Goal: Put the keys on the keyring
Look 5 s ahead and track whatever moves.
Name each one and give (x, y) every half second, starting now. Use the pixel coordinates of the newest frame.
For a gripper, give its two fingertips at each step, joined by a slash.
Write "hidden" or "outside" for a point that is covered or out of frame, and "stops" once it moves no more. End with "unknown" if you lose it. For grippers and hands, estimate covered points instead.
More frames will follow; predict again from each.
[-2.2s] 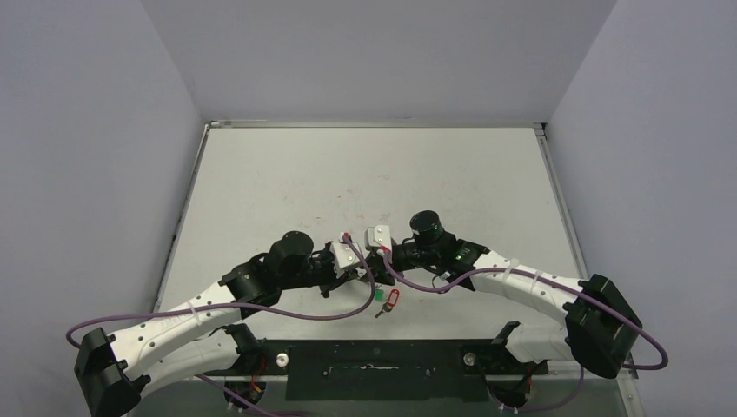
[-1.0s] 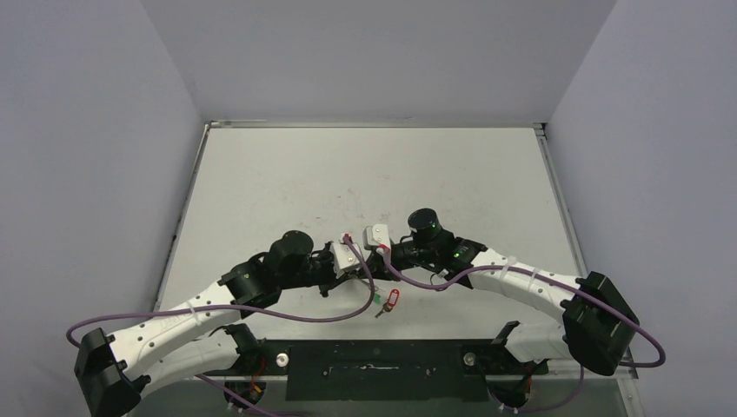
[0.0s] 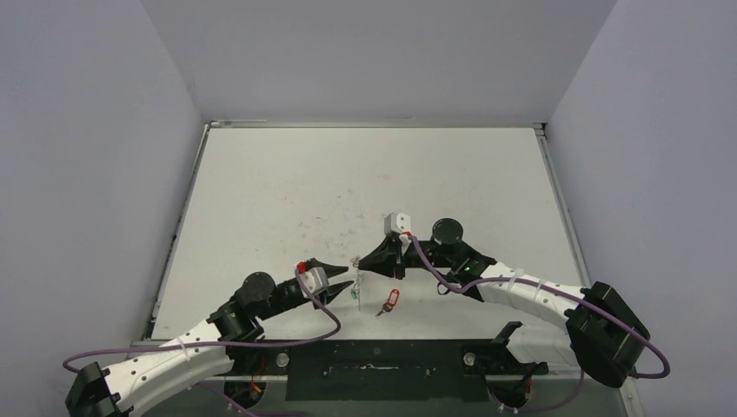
robot's left gripper: (348, 268)/(353, 279) (356, 262)/(359, 268) (355, 265)/(356, 267) (350, 264)/(352, 267) (352, 272)/(353, 274) (353, 273)/(354, 276) (343, 268)/(346, 277) (343, 262)/(348, 272) (347, 257)/(352, 266) (349, 256)/(353, 264) (338, 255)/(343, 264)

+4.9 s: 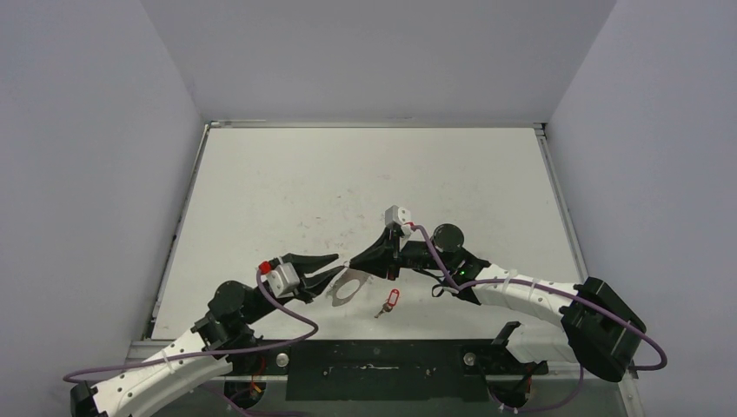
key with green tag: hidden hidden (360, 290) (356, 291) (354, 298) (359, 305) (353, 308) stops
robot's left gripper: (338, 255)/(343, 264) (342, 261)/(347, 271) (349, 260)/(351, 265) (346, 263)/(347, 266) (344, 267)/(346, 269) (349, 277)/(350, 279) (341, 281)/(342, 283) stops
robot's right gripper: (349, 264)/(350, 262) (349, 264)/(349, 261) (349, 263)/(349, 260) (347, 264)/(348, 259) (353, 271)/(353, 254) (359, 284)/(357, 266) (378, 283)/(387, 248) (389, 298)/(397, 268) (390, 299)/(403, 285) (386, 296)/(396, 291) (388, 298)/(393, 296)

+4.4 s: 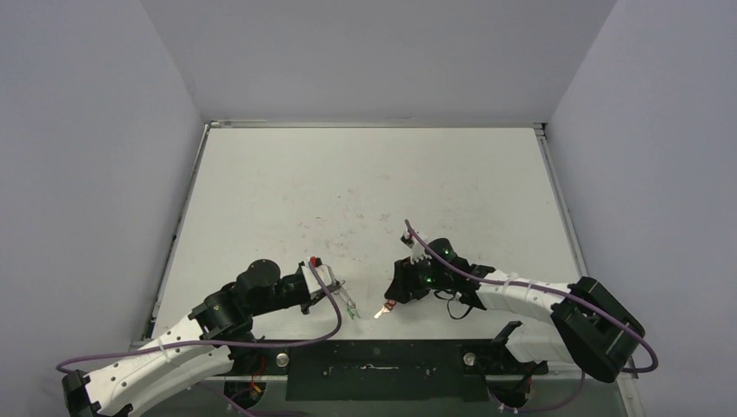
key with red tag: (389, 303) (389, 305) (388, 308) (387, 312) (389, 316) (390, 320) (387, 321) (385, 312) (382, 299) (378, 285) (372, 286)
robot's left gripper: (339, 283)/(340, 286) (339, 283)/(340, 285) (339, 283)/(340, 285) (338, 282)/(339, 285) (338, 282)/(339, 284) (338, 282)/(339, 284) (338, 282)/(339, 284) (338, 284)/(339, 286) (346, 283)/(347, 285) (351, 282)/(352, 284) (353, 280)/(354, 283)
robot's right gripper: (386, 295)/(397, 289) (388, 298)/(393, 296) (383, 302)/(387, 300) (383, 307)/(386, 305) (385, 311)/(388, 309) (386, 317)/(389, 315) (384, 319)/(386, 318) (383, 289)/(384, 288) (385, 262)/(386, 260) (376, 277)/(377, 275) (368, 281)/(368, 279)

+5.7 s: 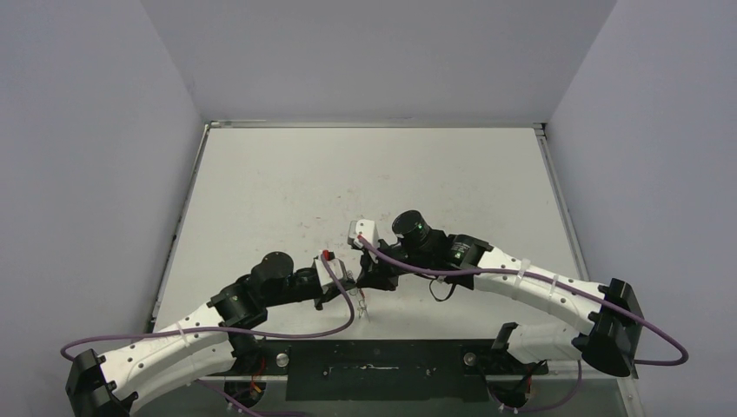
robot's right gripper: (356, 284)/(357, 282) (355, 279)/(356, 276) (359, 276)/(359, 274) (362, 276)/(363, 272) (358, 285)/(370, 250) (361, 292)/(370, 251) (363, 294)/(364, 266) (361, 294)/(361, 280) (359, 296)/(358, 284) stops

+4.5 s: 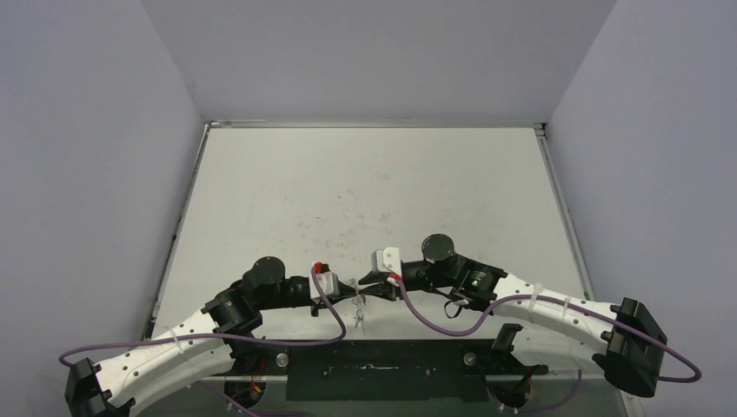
key with green tag: (357, 320) (359, 320) (366, 318) (374, 315) (371, 314) (369, 316) stops
robot's left gripper: (356, 290)/(356, 293) (356, 291)/(356, 293) (356, 290)/(356, 293) (352, 281)/(354, 292) (355, 281)/(357, 292) (361, 276)/(364, 287) (364, 277)/(366, 287) (366, 282)/(367, 285) stops
robot's right gripper: (358, 291)/(358, 283) (357, 292)/(356, 287) (358, 290)/(357, 287) (368, 287)/(367, 284) (369, 286)/(369, 283) (368, 289)/(368, 286) (368, 289)/(368, 286) (367, 288)/(367, 285) (364, 295)/(363, 267) (374, 288)/(374, 260) (365, 289)/(363, 268)

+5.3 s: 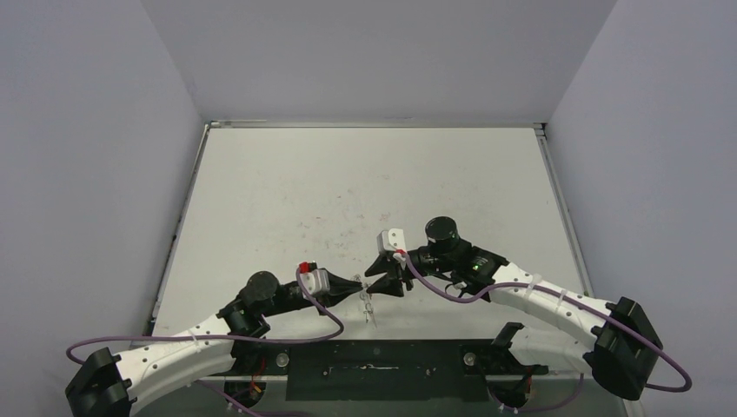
key with green tag: (367, 314) (366, 314) (368, 311) (365, 309) (352, 311) (354, 310) (357, 311) (361, 312) stops
robot's right gripper: (366, 289)/(364, 274) (365, 285)/(364, 281) (366, 285)/(366, 282) (368, 283)/(368, 280) (364, 286)/(364, 284) (365, 287)/(365, 284) (363, 295)/(365, 272) (368, 283)/(370, 259) (362, 284)/(362, 266) (362, 283)/(362, 275) (361, 282)/(361, 279)

